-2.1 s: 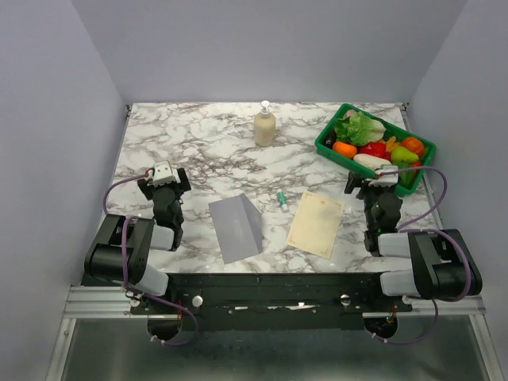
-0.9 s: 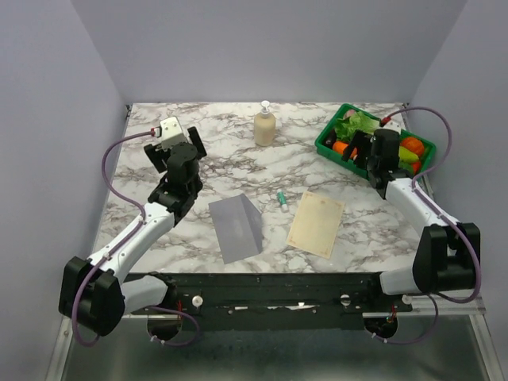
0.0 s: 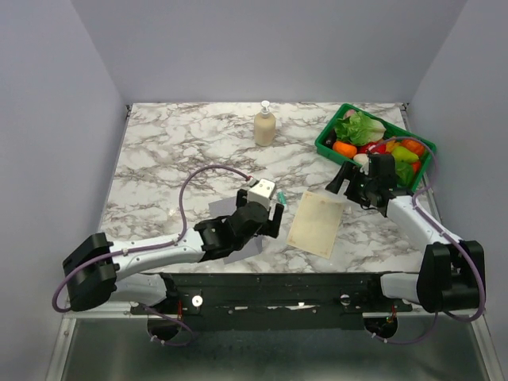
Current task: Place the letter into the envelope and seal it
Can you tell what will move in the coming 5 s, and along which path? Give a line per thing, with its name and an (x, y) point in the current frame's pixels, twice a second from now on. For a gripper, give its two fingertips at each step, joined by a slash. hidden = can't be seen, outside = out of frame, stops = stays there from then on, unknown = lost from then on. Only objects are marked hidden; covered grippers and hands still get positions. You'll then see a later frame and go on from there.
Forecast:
cream paper letter: (316, 224) (316, 224) (316, 224) (316, 224) (314, 222) (309, 218) (305, 215) (303, 212) (304, 209) (304, 206) (303, 210)
green and white glue stick: (283, 200) hidden (283, 200) (283, 200) (283, 200) (280, 201) (271, 203) hidden hidden hidden hidden
robot's left gripper: (257, 208)/(280, 217) (288, 235)/(291, 236) (296, 244)/(296, 244) (296, 244)/(296, 244) (296, 244)/(296, 244) (296, 244)/(296, 244) (296, 244)/(296, 244) (293, 244)/(293, 244) (302, 236)/(307, 240) (304, 261)/(311, 268) (290, 244)/(300, 250)
robot's right gripper: (328, 188)/(348, 197) (335, 195)/(355, 206) (331, 198)/(352, 207) (330, 199)/(345, 205) (323, 200)/(338, 206) (316, 202)/(329, 209) (315, 200)/(321, 203) (317, 201)/(317, 201) (319, 198)/(319, 198) (320, 193)/(320, 193) (321, 200)/(321, 200)

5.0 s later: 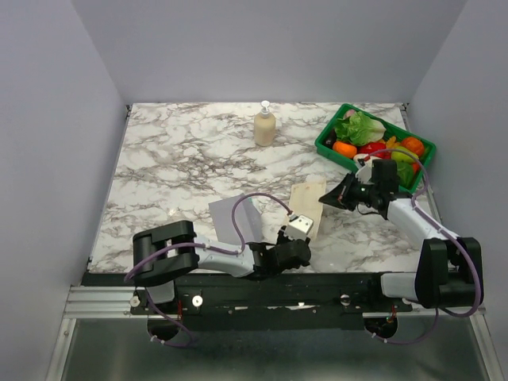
cream paper letter: (303, 210) (307, 211) (312, 203) (311, 206) (312, 207) (310, 211) (310, 211) (309, 211) (310, 211) (312, 210) (313, 199)
robot's left gripper: (292, 245)/(302, 250) (276, 231)/(288, 237) (279, 200)/(293, 205) (285, 192)/(298, 197) (283, 199)/(295, 204) (285, 202)/(296, 207) (285, 202)/(297, 207) (285, 202)/(297, 206) (285, 202)/(297, 206) (285, 202)/(297, 206) (277, 174)/(299, 180)
robot's right gripper: (320, 200)/(320, 200) (324, 208)/(324, 208) (325, 211)/(325, 211) (324, 214)/(324, 214) (318, 211)/(329, 219) (318, 208)/(329, 217) (316, 208)/(328, 220) (312, 203)/(320, 216) (314, 201)/(320, 211) (321, 208)/(322, 209) (323, 204)/(323, 204)

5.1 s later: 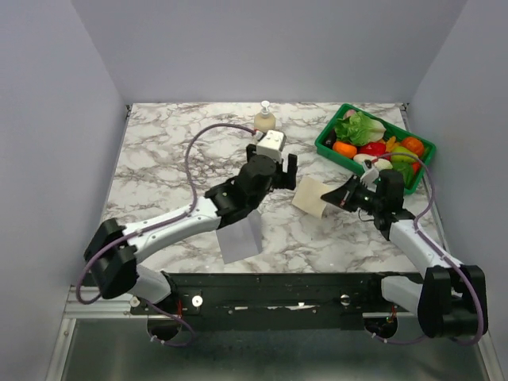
cream paper letter: (313, 196) (291, 177) (279, 203) (277, 221) (282, 224) (275, 217) (269, 201) (266, 183) (269, 180) (275, 181) (275, 182)
robot's left gripper: (271, 161)/(296, 168) (257, 144)/(280, 170) (252, 168)/(266, 202) (274, 190)/(278, 225) (284, 212)/(283, 232) (280, 218)/(280, 218) (265, 190)/(265, 190) (258, 178)/(258, 178) (264, 174)/(264, 174) (267, 174)/(267, 174) (268, 175)/(269, 180)
robot's right gripper: (323, 197)/(323, 197) (306, 178)/(306, 178) (294, 201)/(294, 201) (294, 215)/(294, 215) (299, 217)/(299, 217) (305, 223)/(306, 194) (292, 192)/(297, 172) (297, 197)/(294, 175) (294, 193)/(291, 174) (289, 186)/(287, 173) (286, 178)/(286, 178)

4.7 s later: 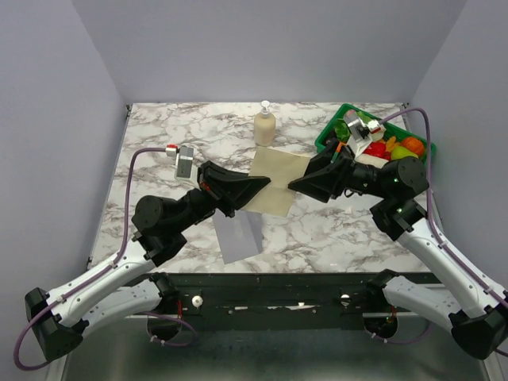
cream paper letter: (276, 182) (274, 183) (276, 198) (276, 200) (276, 202) (275, 204) (275, 185) (276, 179) (274, 183) (272, 188) (272, 187)
robot's left gripper: (269, 176)/(269, 176) (262, 169)/(267, 187) (268, 169)/(276, 189) (286, 186)/(286, 186) (285, 188)/(285, 188) (285, 193)/(285, 193) (283, 172)/(283, 172) (286, 158)/(286, 158) (284, 171)/(284, 171) stops
robot's right gripper: (289, 183)/(286, 173) (288, 181)/(288, 181) (290, 195)/(290, 195) (290, 196)/(290, 196) (295, 189)/(295, 189) (294, 177)/(294, 177) (289, 183)/(289, 183) (285, 196)/(284, 191) (289, 187)/(289, 186) (289, 191)/(287, 181) (284, 183)/(284, 182)

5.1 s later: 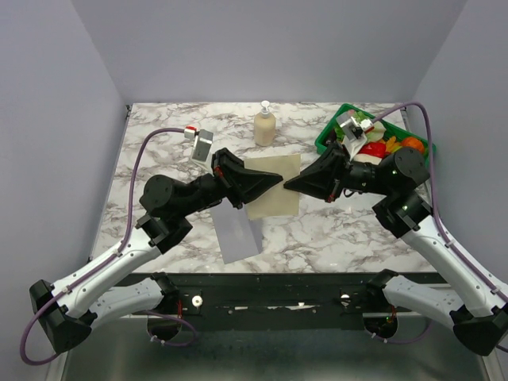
cream paper letter: (272, 187) (278, 190) (273, 196) (256, 210) (257, 217) stops
robot's left gripper: (282, 173)/(282, 175) (225, 161)/(246, 168) (210, 215)/(225, 212) (210, 230)/(217, 228) (211, 233)/(217, 231) (215, 231)/(218, 229) (218, 231)/(218, 231) stops
robot's right gripper: (284, 183)/(284, 183) (301, 182)/(301, 182) (276, 191)/(276, 191) (260, 205)/(260, 205) (260, 212)/(260, 212) (263, 211)/(263, 211) (264, 212)/(264, 212) (264, 213)/(264, 213) (264, 213)/(264, 213) (261, 211)/(261, 211) (258, 213)/(258, 213)

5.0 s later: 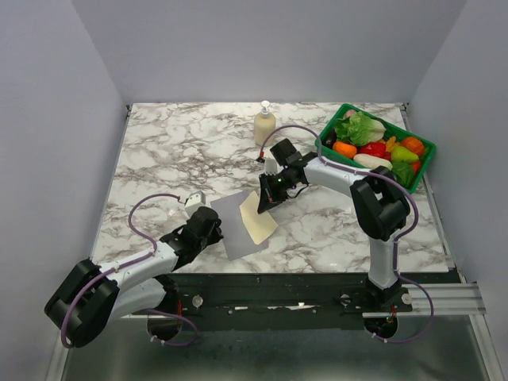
cream paper letter: (258, 217) (258, 216) (258, 216) (257, 217) (256, 220) (254, 223) (251, 225) (248, 225) (245, 225) stops
robot's right gripper: (258, 213)/(258, 213) (259, 213)/(259, 213) (259, 210)/(259, 210) (259, 214)/(259, 214) (257, 216)/(257, 216) (255, 218)/(255, 218) (255, 220)/(255, 220) (251, 221)/(251, 221) (246, 221)/(246, 221) (245, 218)/(252, 217) (254, 202)/(261, 200)

